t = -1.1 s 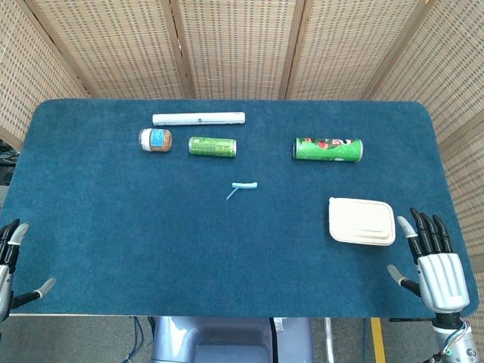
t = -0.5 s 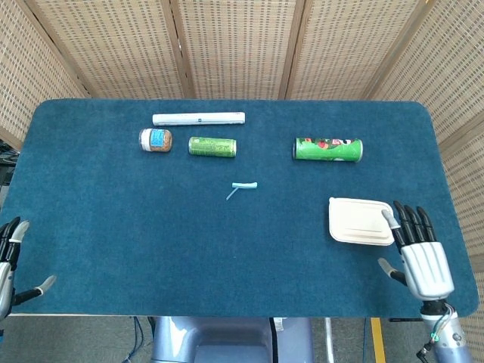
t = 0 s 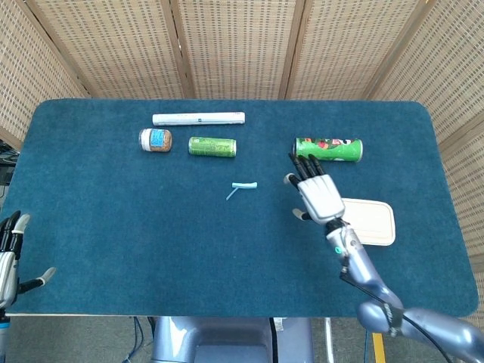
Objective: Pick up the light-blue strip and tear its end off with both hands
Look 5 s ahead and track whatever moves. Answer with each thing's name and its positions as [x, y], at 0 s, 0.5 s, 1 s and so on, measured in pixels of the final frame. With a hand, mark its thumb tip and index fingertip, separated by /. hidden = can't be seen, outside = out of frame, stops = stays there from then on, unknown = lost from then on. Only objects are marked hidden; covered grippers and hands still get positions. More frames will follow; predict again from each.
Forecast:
light-blue strip: [244, 185] [244, 185] [244, 185] [244, 185] [241, 187] [231, 189] [224, 196] [220, 197] stops
thin light-blue end piece: [232, 194] [232, 194] [232, 194] [232, 194] [228, 195] [221, 200] [214, 209] [211, 211] stops
left hand: [54, 269]/[28, 216] [50, 258]/[21, 206] [49, 255]/[20, 203] [48, 255]/[18, 203] [48, 253]/[21, 200] [72, 240]/[62, 194] [123, 219]/[147, 196] [167, 219]/[184, 210] [195, 216]/[204, 219] [200, 211]/[206, 219] [204, 206]/[210, 217]
right hand: [295, 211]/[286, 179] [265, 191]/[259, 166] [255, 190]/[251, 171] [253, 190]/[248, 174] [248, 190]/[244, 174] [240, 191]/[234, 175] [233, 197]/[225, 180] [229, 197]/[221, 181] stops

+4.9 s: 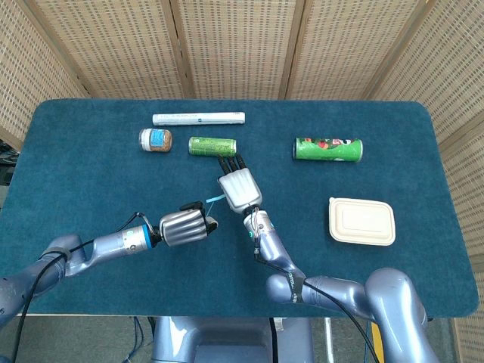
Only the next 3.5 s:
light-blue strip: [219, 197] [221, 196] [223, 195] [226, 194] [230, 192] [242, 185] [255, 188] [262, 195]
thin light-blue end piece: [209, 210] [212, 209] [214, 207] [214, 206] [216, 205] [189, 195] [140, 194] [126, 209]
left hand: [203, 207]/[209, 218] [208, 202]/[214, 215] [212, 199]/[218, 213] [215, 198]/[221, 213] [214, 197]/[220, 212] [186, 189]/[195, 204] [135, 185]/[147, 193] [119, 195]/[138, 178]
right hand: [228, 197]/[219, 181] [230, 196]/[222, 181] [232, 195]/[224, 180] [234, 194]/[226, 179] [239, 192]/[230, 177] [251, 186]/[244, 171] [264, 189]/[256, 168] [272, 196]/[256, 149]

